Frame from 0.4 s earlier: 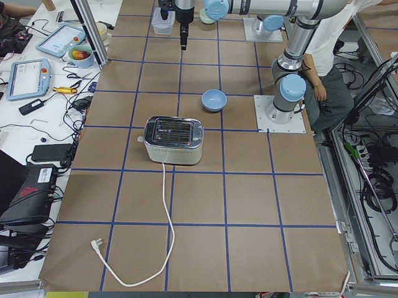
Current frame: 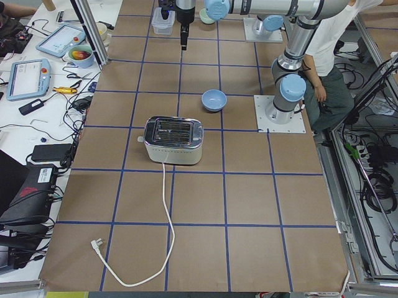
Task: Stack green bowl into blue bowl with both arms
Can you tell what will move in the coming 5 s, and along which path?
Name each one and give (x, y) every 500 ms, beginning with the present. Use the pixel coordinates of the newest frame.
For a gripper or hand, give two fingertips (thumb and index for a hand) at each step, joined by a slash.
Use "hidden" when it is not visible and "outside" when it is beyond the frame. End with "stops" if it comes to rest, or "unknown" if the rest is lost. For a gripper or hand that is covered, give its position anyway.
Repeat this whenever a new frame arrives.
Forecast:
blue bowl: (214, 101) (214, 101) (214, 101) (214, 101) (210, 100) (205, 95) (197, 80) (188, 65) (183, 57) stops
hand on the left: (325, 94)/(324, 101) (325, 92)/(324, 99) (325, 91)/(323, 97) (327, 88)/(324, 94) (340, 71)/(340, 76) (345, 63)/(346, 69) (337, 74)/(337, 80) (329, 85)/(328, 91) (325, 91)/(323, 97) stops
robot's left gripper: (184, 51)/(186, 38) (195, 70)/(195, 58) (203, 92)/(203, 80) (211, 99)/(210, 88) (212, 97)/(212, 89) (206, 90)/(206, 90) (195, 67)/(195, 66) (185, 51)/(185, 50) (182, 51)/(182, 50) (180, 50)/(179, 48) (173, 46)/(171, 35)
robot's right gripper: outside outside outside outside outside outside outside (199, 5)/outside (208, 10)/(209, 3) (213, 16)/(213, 12) (211, 12)/(211, 12)

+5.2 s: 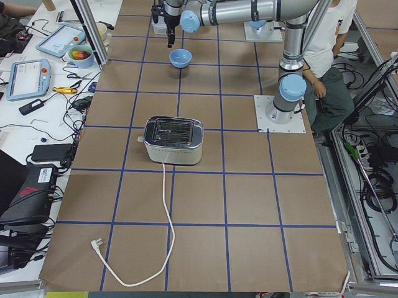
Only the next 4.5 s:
green bowl: hidden hidden (187, 33) (184, 42) (182, 50) (181, 53) stops
robot's left gripper: (170, 47)/(169, 35) (183, 53)/(183, 40) (184, 52)/(184, 39) stops
robot's right gripper: (206, 11)/(206, 11) (196, 18)/(196, 17) (191, 33)/(191, 33) (188, 46)/(189, 45) (187, 48)/(187, 47) (183, 46)/(184, 42) (183, 22)/(186, 14) (190, 3)/outside outside outside

